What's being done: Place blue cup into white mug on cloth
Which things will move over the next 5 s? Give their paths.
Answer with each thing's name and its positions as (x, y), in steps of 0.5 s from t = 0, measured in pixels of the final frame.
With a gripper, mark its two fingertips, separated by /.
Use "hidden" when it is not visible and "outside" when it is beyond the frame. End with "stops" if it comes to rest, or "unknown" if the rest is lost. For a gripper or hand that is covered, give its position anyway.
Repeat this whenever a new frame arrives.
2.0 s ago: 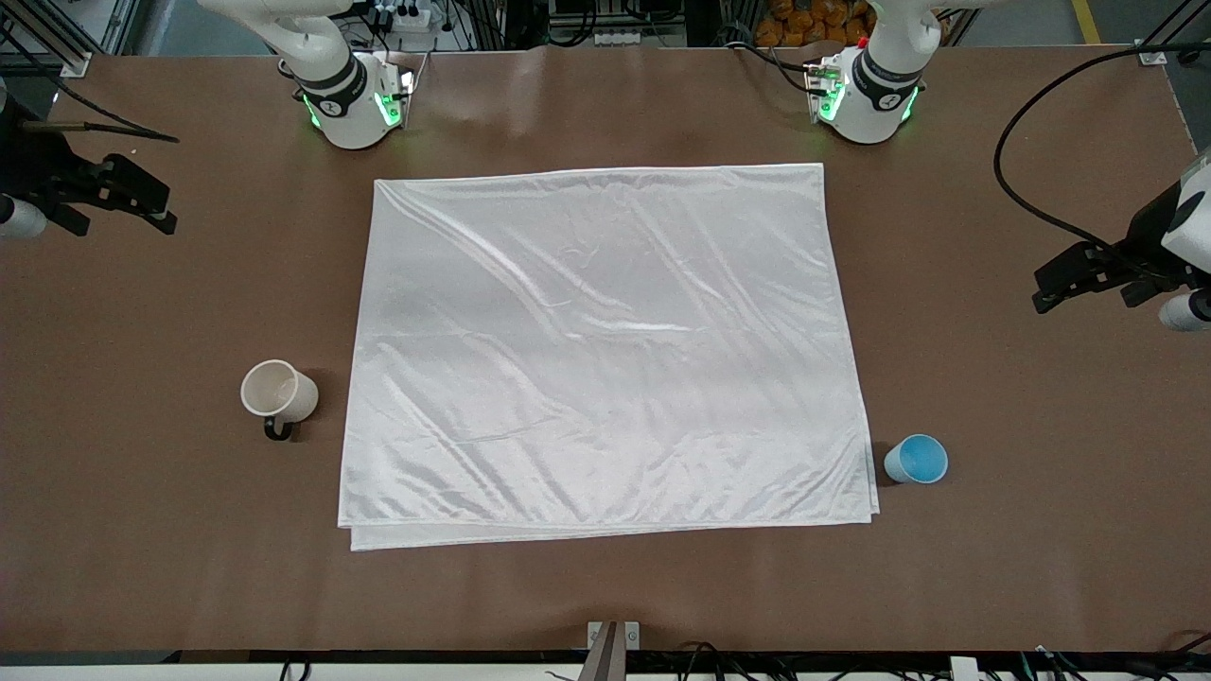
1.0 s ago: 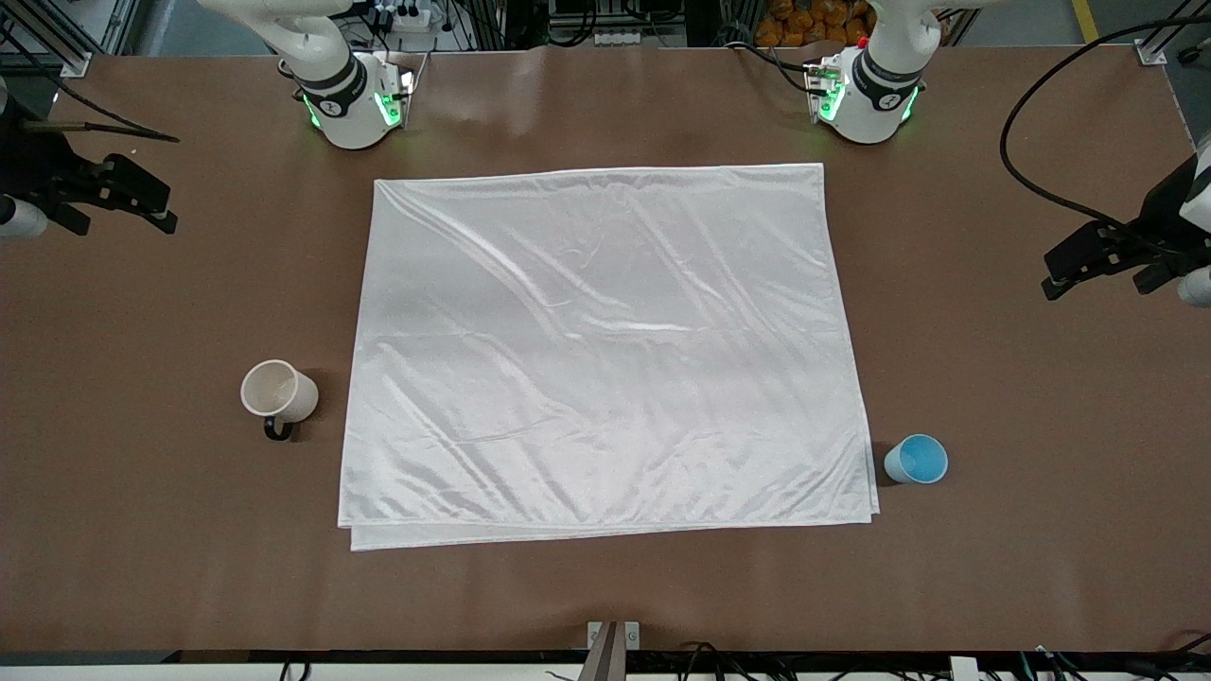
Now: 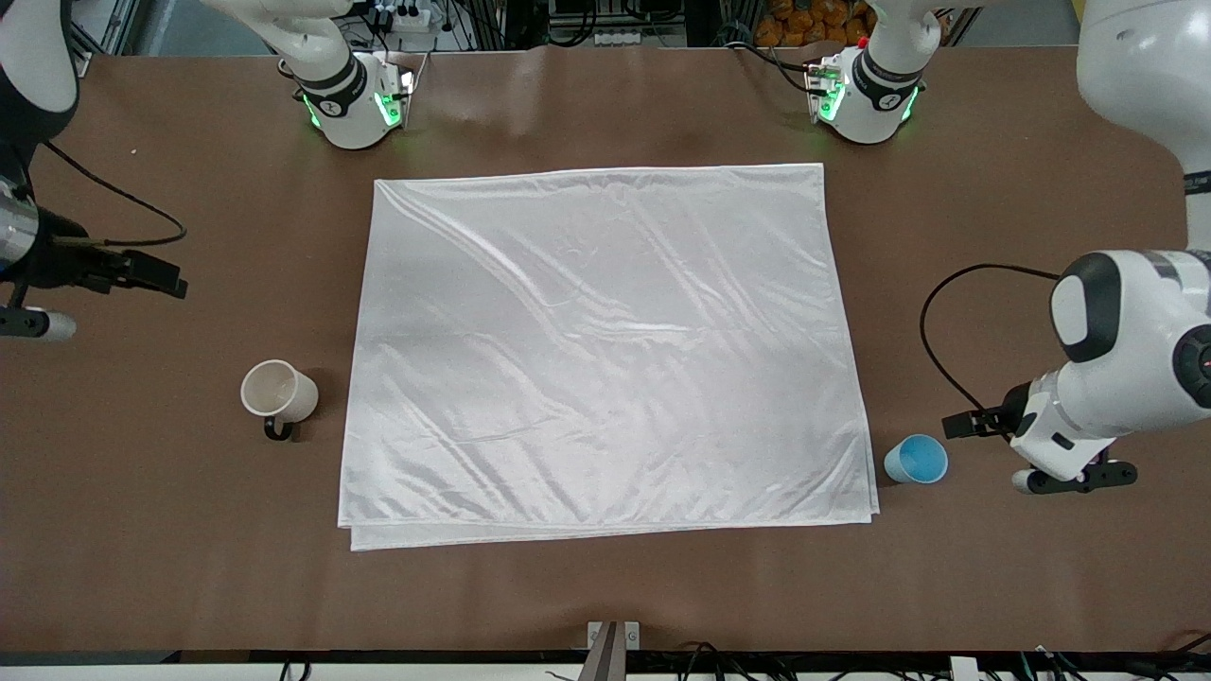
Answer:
white mug with black handle: (280, 395) (280, 395) (280, 395) (280, 395) (280, 395) (280, 395) (276, 395) (274, 390) (367, 388) (454, 371) (522, 363)
blue cup: (916, 460) (916, 460) (916, 460) (916, 460) (916, 460) (920, 465) (957, 450) (988, 422) (1018, 392) (1024, 386) (976, 378)
left gripper: (184, 297)/(185, 284) (227, 365)/(229, 352) (259, 405)/(259, 392) (275, 426)/(275, 412) (288, 437)/(288, 422) (288, 435)/(288, 424) (282, 435)/(282, 426) (282, 431)/(282, 424) (365, 431)/(369, 422) (450, 416)/(456, 407) (510, 409)/(516, 399)
right gripper: (946, 437)/(942, 422) (914, 465)/(912, 450) (908, 469)/(906, 454) (914, 468)/(912, 453) (921, 465)/(920, 454) (923, 465)/(921, 456) (967, 450)/(965, 441) (1001, 418)/(999, 407) (1035, 388)/(1031, 376) (1043, 382)/(1039, 371) (995, 376)/(992, 365)

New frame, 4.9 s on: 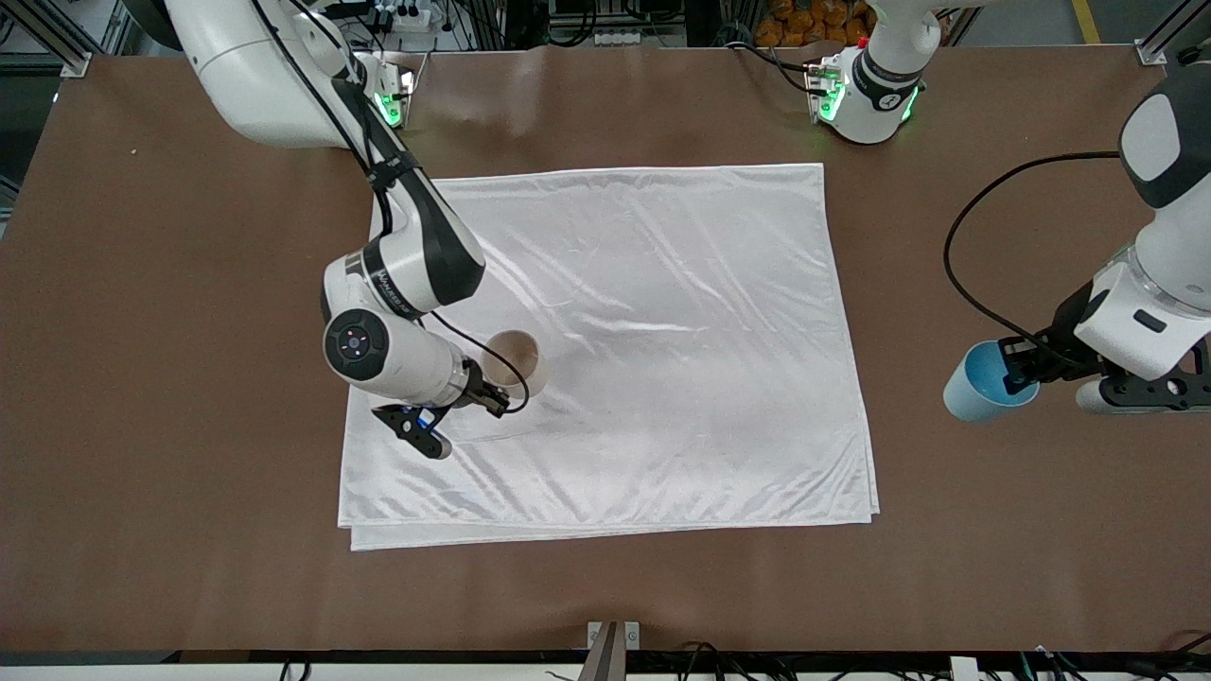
white mug with black handle: (513, 365) (558, 356) (575, 358) stops
blue cup: (990, 380) (923, 371) (857, 356) (771, 344) (673, 345) (591, 364) (576, 359) stops
left gripper: (501, 411)/(507, 401) (545, 401)/(551, 392) (562, 399)/(570, 390) (547, 419)/(557, 407) (498, 441)/(507, 430) (422, 443)/(428, 431) (376, 406)/(380, 393) (355, 357)/(357, 342) (329, 322)/(333, 305) (290, 292)/(293, 271) (244, 272)/(247, 250)
right gripper: (1009, 378)/(1005, 367) (942, 367)/(939, 356) (874, 352)/(870, 340) (787, 340)/(782, 330) (687, 341)/(681, 332) (601, 358)/(595, 350) (587, 359)/(582, 352) (585, 359)/(579, 352) (600, 372)/(590, 353) (752, 354)/(737, 332) (921, 337)/(909, 317)

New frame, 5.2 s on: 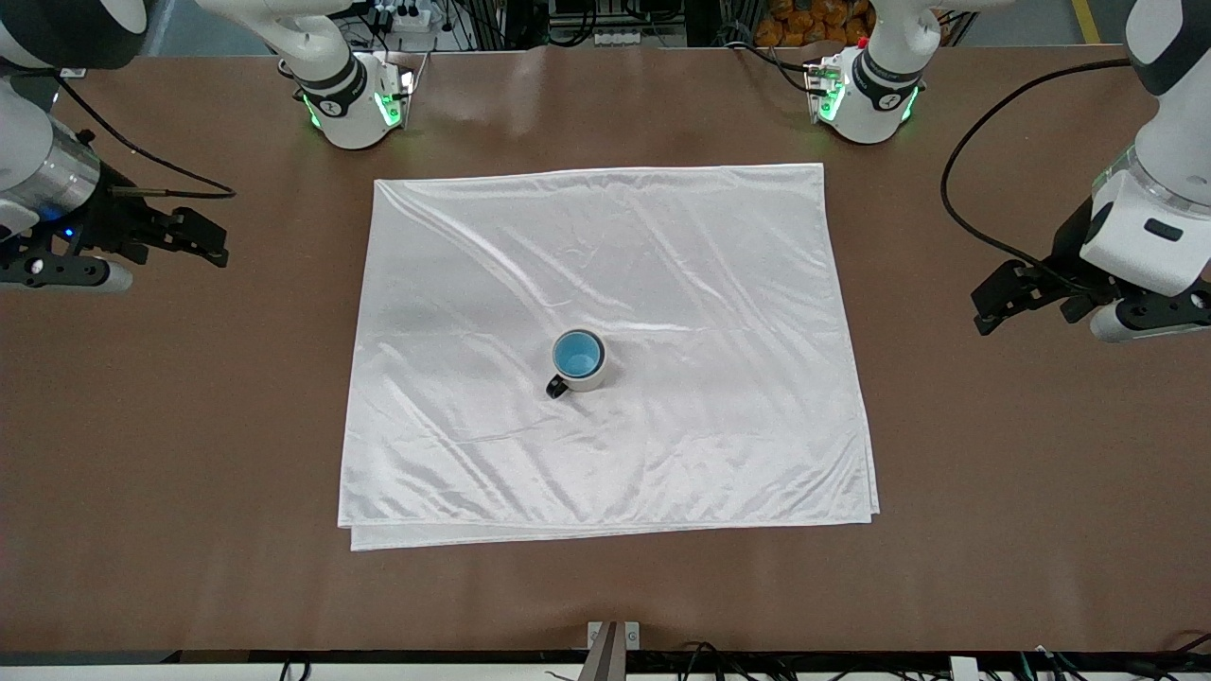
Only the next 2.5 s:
left gripper: (225, 267)/(227, 246) (216, 263)/(219, 242) (211, 262)/(214, 244) (196, 260)/(202, 243) (201, 257)/(207, 240) (204, 255)/(208, 238)

